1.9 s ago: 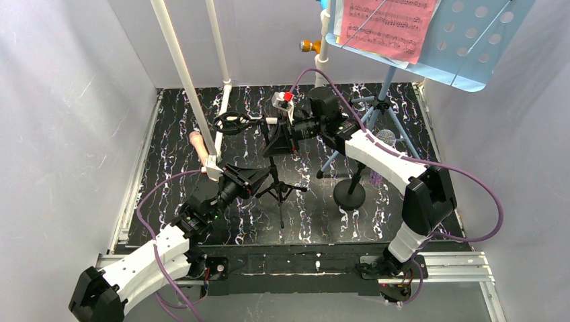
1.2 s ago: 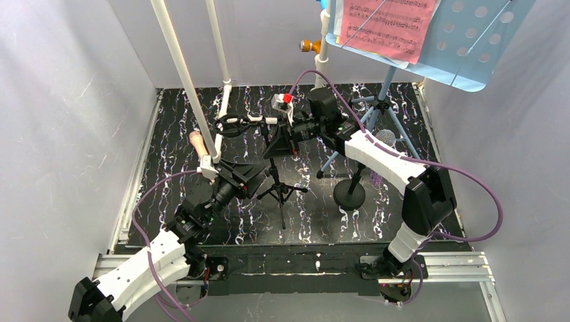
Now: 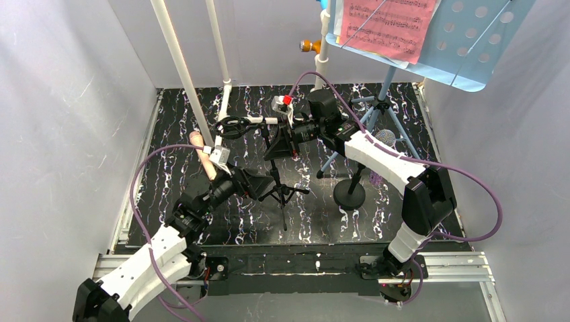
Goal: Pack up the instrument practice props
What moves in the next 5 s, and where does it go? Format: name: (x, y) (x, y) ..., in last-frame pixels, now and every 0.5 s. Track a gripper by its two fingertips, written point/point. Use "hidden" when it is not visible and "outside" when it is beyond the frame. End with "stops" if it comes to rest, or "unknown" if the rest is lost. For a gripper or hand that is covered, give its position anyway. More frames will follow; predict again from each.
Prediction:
robot's left gripper: (259, 171)/(273, 179) (262, 167)/(271, 173) (264, 169)/(271, 174) (266, 170)/(272, 174) (267, 172)/(273, 176) (267, 173)/(272, 176) (269, 174)/(271, 175) (269, 174)/(271, 175) (269, 174)/(271, 175) (271, 177)/(272, 175) (271, 179)/(270, 174)

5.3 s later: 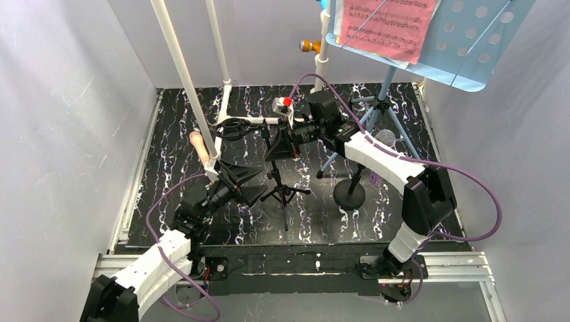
robot's left gripper: (267, 185)/(263, 170) (253, 178)/(265, 185) (256, 174)/(270, 185) (268, 174)/(272, 178) (272, 177)/(272, 177) (270, 174)/(273, 177) (272, 176)/(274, 177) (268, 171)/(269, 169) (267, 169)/(267, 162) (262, 177)/(268, 178) (266, 176)/(280, 186)

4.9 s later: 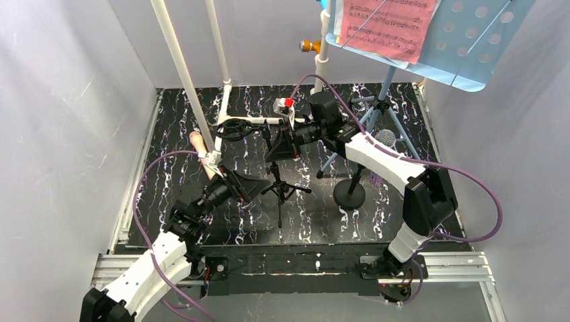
black tripod stand with shock mount: (265, 163) (265, 163) (265, 162) (265, 160) (246, 154) (223, 150) (190, 152) (180, 151) (164, 141) (167, 140) (170, 143)
robot's left gripper: (259, 177)/(269, 183) (271, 172)/(284, 185) (275, 170)/(285, 178) (278, 170)/(281, 172) (265, 166)/(268, 168) (238, 162)/(242, 163) (212, 166)/(216, 166) (184, 167)/(188, 166) (166, 157)/(170, 156) (162, 141)/(166, 140) (167, 146)/(171, 145)

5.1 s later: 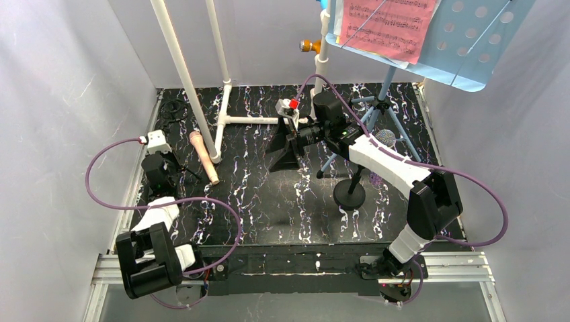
black round-base microphone stand: (354, 181) (354, 181) (354, 181) (354, 181) (354, 181) (354, 181) (354, 181) (354, 181) (354, 183) (343, 191) (314, 203)
purple glitter microphone: (381, 157) (381, 157) (381, 157) (381, 157) (381, 157) (381, 157) (381, 157) (381, 157) (380, 156) (370, 160) (343, 171)
robot's left gripper: (168, 151)/(172, 151) (164, 161)/(174, 158) (158, 164)/(182, 154) (183, 173)/(205, 164) (236, 184)/(252, 188) (297, 185)/(311, 204) (340, 164)/(351, 186) (356, 162)/(364, 179) (367, 171)/(367, 173) (355, 181)/(356, 182) (309, 189)/(310, 190)
robot's right gripper: (269, 170)/(264, 152) (269, 170)/(265, 153) (269, 171)/(265, 154) (271, 174)/(265, 158) (267, 175)/(259, 153) (282, 160)/(279, 128) (297, 162)/(294, 126) (298, 163)/(295, 128) (299, 163)/(296, 129) (301, 167)/(297, 133) (308, 170)/(300, 135)

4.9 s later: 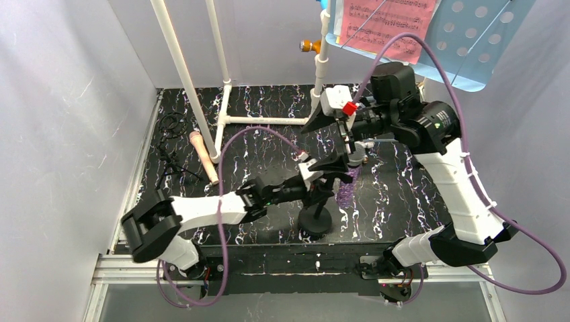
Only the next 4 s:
black round-base microphone stand: (320, 205) (280, 188) (272, 176) stops
purple glitter microphone: (351, 174) (301, 154) (283, 141) stops
robot's left gripper: (335, 190)/(336, 191) (288, 176)/(289, 177) (277, 157)/(277, 158) (263, 159)/(283, 171) (253, 169)/(273, 187) (251, 176)/(271, 193) (252, 168)/(272, 187) (258, 150)/(277, 169) (258, 142)/(274, 156)
robot's right gripper: (307, 169)/(300, 134) (305, 169)/(298, 136) (303, 162)/(298, 133) (297, 161)/(296, 134) (286, 159)/(284, 133) (277, 150)/(274, 128) (274, 141)/(273, 129) stops

